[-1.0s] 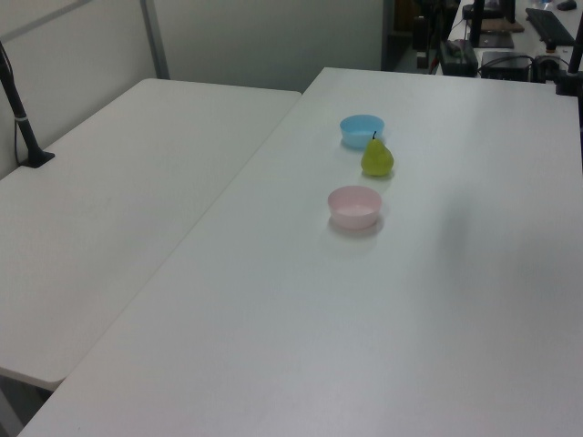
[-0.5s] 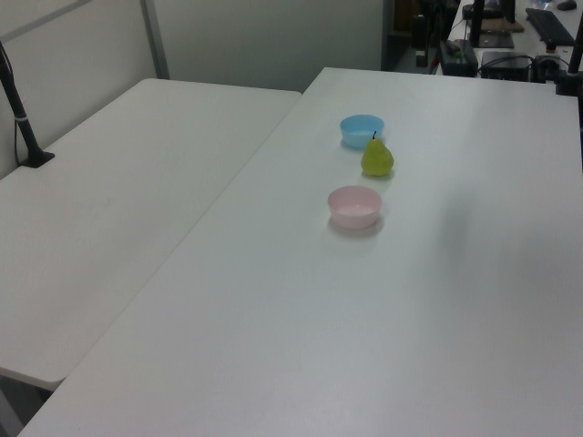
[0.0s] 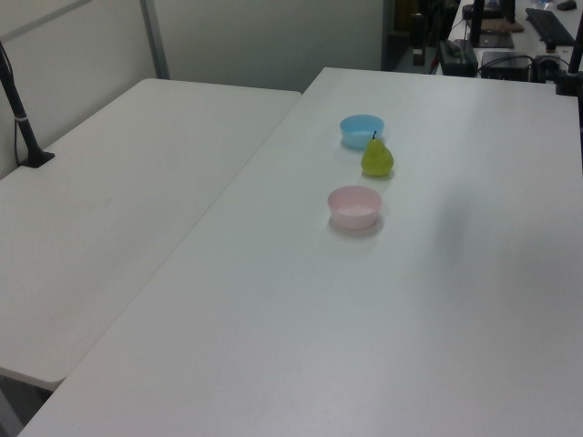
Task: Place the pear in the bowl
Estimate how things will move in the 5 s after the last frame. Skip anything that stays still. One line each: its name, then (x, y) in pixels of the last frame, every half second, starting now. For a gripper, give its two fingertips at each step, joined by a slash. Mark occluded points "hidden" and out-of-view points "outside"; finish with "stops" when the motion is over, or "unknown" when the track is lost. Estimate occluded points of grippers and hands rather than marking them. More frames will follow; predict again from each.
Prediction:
green pear: (377, 159) (377, 159) (377, 159) (377, 159) (377, 159) (376, 159) (377, 146) (385, 117) (381, 122) (366, 157) (355, 187)
gripper: (432, 47)/(420, 65) (414, 51)/(400, 68) (392, 95)/(377, 113) (385, 127)/(373, 146) (382, 145)/(376, 165) (381, 155)/(376, 173) (379, 152)/(374, 167) (393, 112)/(388, 126) (384, 117)/(376, 132) (371, 154)/(360, 170) (361, 188)/(351, 205)

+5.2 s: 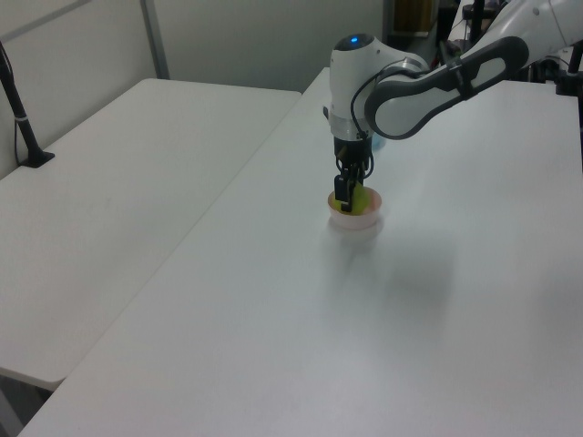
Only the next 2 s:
gripper: (357, 193)/(347, 210) (360, 196)/(348, 216) (363, 171)/(348, 193) (394, 109)/(382, 129) (435, 64)/(422, 82)

